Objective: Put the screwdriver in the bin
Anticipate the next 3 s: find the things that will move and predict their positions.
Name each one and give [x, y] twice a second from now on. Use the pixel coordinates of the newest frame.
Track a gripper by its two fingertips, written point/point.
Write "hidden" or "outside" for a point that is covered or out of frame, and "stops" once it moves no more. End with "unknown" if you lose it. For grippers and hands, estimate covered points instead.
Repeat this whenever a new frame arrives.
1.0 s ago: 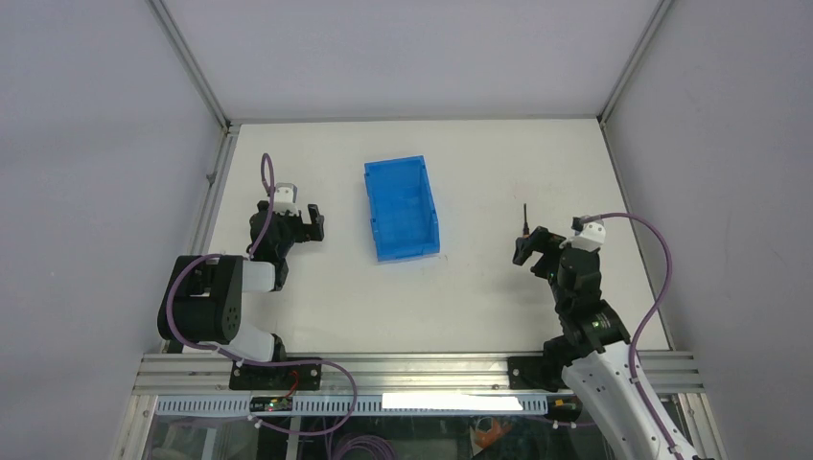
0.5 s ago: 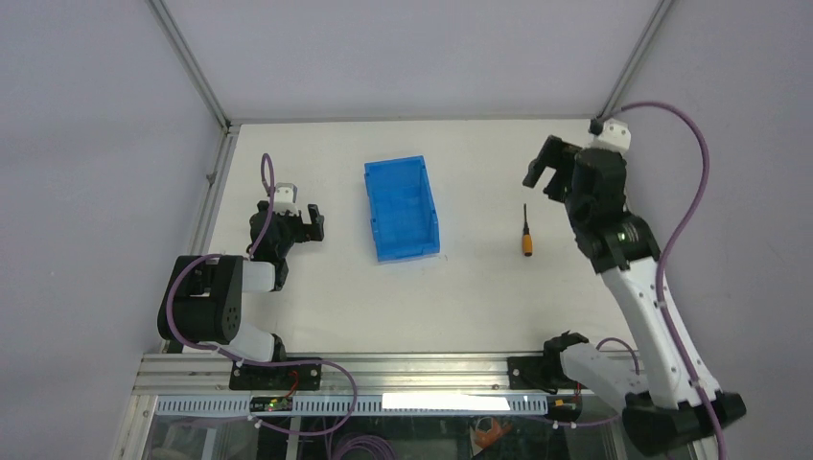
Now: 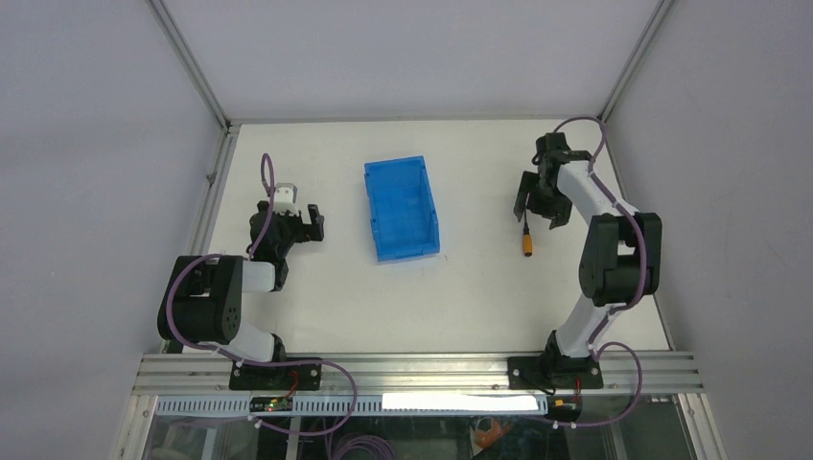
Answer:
orange-handled screwdriver: [526, 230] [526, 230] [538, 199] [457, 173] [401, 202] [403, 220] [406, 220]
robot's right gripper: [521, 219]/[550, 225] [528, 240]/[530, 240] [537, 206]/[541, 207] [414, 178]/[419, 177] [410, 225]/[414, 224] [403, 226]/[415, 223] [400, 191]/[439, 180]

